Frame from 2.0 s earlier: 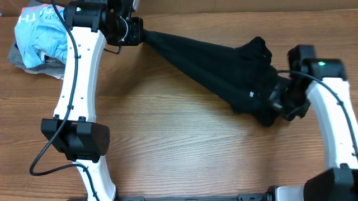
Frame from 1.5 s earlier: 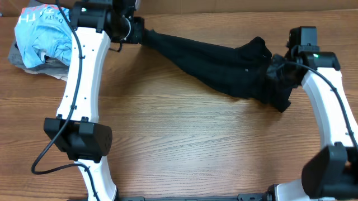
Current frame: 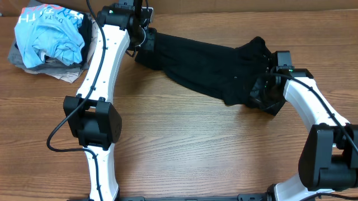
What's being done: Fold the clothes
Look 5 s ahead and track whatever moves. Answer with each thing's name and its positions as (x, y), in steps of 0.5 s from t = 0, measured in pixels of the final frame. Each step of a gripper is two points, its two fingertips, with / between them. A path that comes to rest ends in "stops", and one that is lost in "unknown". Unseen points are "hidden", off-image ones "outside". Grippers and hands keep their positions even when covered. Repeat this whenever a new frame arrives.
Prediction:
black t-shirt: (218, 71) (227, 70) (227, 44) (197, 100) (215, 106) (213, 92) (205, 84) (207, 92) stops
robot's left gripper: (149, 46)/(149, 46) (133, 29)/(133, 29) outside (60, 37)/(60, 37) (111, 46)/(111, 46) (132, 40)/(132, 40) (134, 22)/(134, 22) (125, 44)/(125, 44) (122, 53)/(132, 54) (109, 52)/(134, 57) (90, 24)/(123, 26)
robot's right gripper: (254, 100)/(256, 101) (294, 83)/(294, 83) outside outside (342, 75)/(342, 75) (288, 51)/(288, 51) (281, 51)/(281, 51) (270, 73)/(270, 73) (262, 101)/(262, 101) (262, 95)/(268, 99) (261, 105)/(273, 110)

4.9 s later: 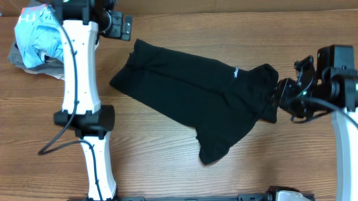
black t-shirt: (205, 94) (205, 94) (205, 94) (205, 94) (205, 94) (205, 94) (201, 93) (207, 85) stops
robot's left gripper: (96, 29)/(127, 31) (80, 51)/(114, 50) (98, 75)/(124, 77) (107, 81)/(128, 85) (118, 84)/(124, 85) (121, 103)/(121, 103) (119, 107)/(119, 107) (117, 81)/(117, 81) (127, 65)/(130, 65) (115, 74)/(138, 72) (111, 70)/(132, 69)
robot's right gripper: (265, 100)/(276, 105) (220, 128)/(237, 134) (211, 148)/(228, 154) (210, 154)/(221, 158) (212, 156)/(219, 158) (225, 148)/(225, 148) (252, 125)/(252, 125) (254, 93)/(255, 93) (251, 85)/(252, 85) (249, 74)/(269, 84) (251, 65)/(277, 77)

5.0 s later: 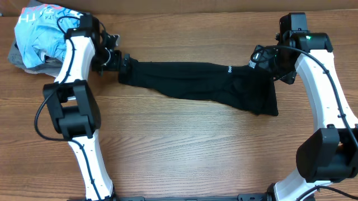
black t-shirt: (207, 85) (207, 85) (205, 84) (203, 83) (206, 83) (210, 84) (199, 82) (192, 82) (195, 82) stops
robot's left gripper: (111, 70)/(132, 69) (128, 74)/(129, 74) (115, 66)/(115, 66) (137, 60)/(137, 60) (189, 61)/(190, 61) (166, 68)/(166, 68) (123, 63)/(124, 63) (106, 58)/(106, 58) (130, 61)/(130, 61) (168, 68)/(170, 69) (166, 60)/(189, 70)
robot's right gripper: (251, 65)/(277, 77) (254, 67)/(275, 76) (254, 69)/(273, 78) (254, 68)/(273, 77) (254, 68)/(273, 77) (254, 68)/(273, 77) (253, 67)/(274, 77) (251, 66)/(276, 78) (251, 66)/(276, 78) (251, 66)/(276, 78) (244, 71)/(267, 83)

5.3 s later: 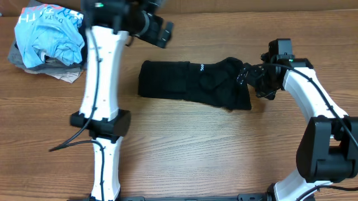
black t-shirt: (197, 83) (197, 83) (199, 83) (208, 83) (201, 80) (186, 85) (186, 85) (186, 85) (186, 85) (186, 84) (172, 65)
robot's left gripper: (142, 27)/(170, 36) (124, 25)/(153, 32) (119, 25)/(148, 32) (116, 25)/(145, 31) (111, 22)/(141, 29) (93, 23)/(124, 26) (102, 35)/(130, 37) (147, 63)/(165, 68) (160, 71)/(178, 79) (165, 77)/(172, 80) (167, 64)/(167, 64)
robot's right gripper: (236, 79)/(257, 91) (236, 84)/(248, 91) (243, 85)/(243, 85) (259, 82)/(259, 82) (203, 65)/(203, 65) (150, 79)/(156, 78) (177, 41)/(201, 45) (234, 38)/(259, 48) (236, 41)/(261, 50) (237, 41)/(262, 51) (239, 45)/(264, 54)

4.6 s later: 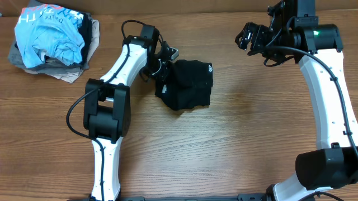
black t-shirt: (186, 84) (169, 60) (92, 15) (43, 4) (53, 14) (47, 22) (44, 25) (44, 27) stops
robot's left gripper: (170, 79)/(170, 79) (157, 49)/(157, 49) (59, 1)/(59, 1) outside (32, 17)/(32, 17) (17, 38)/(32, 18) outside (33, 8)/(63, 9) (41, 29)/(68, 28) outside outside
robot's right gripper: (237, 41)/(262, 51) (239, 45)/(265, 54) (239, 45)/(265, 55) (239, 50)/(265, 60) (239, 49)/(265, 59) (239, 49)/(265, 59) (239, 45)/(265, 55) (239, 44)/(265, 53) (238, 46)/(264, 56) (278, 16)/(312, 27) (316, 30)/outside

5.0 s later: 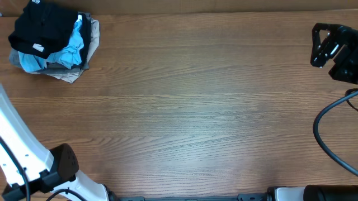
robot's left gripper: outside outside/(30, 21) outside/(36, 31) outside/(36, 32) outside/(36, 32) outside/(36, 32) outside/(36, 32) outside/(36, 32) outside/(42, 33) (38, 118)/(80, 115) (66, 97)/(105, 100)
robot's right gripper: (316, 30)/outside (309, 27)/(353, 38) (296, 70)/(334, 77) (272, 101)/(302, 105) (266, 110)/(293, 113) stops

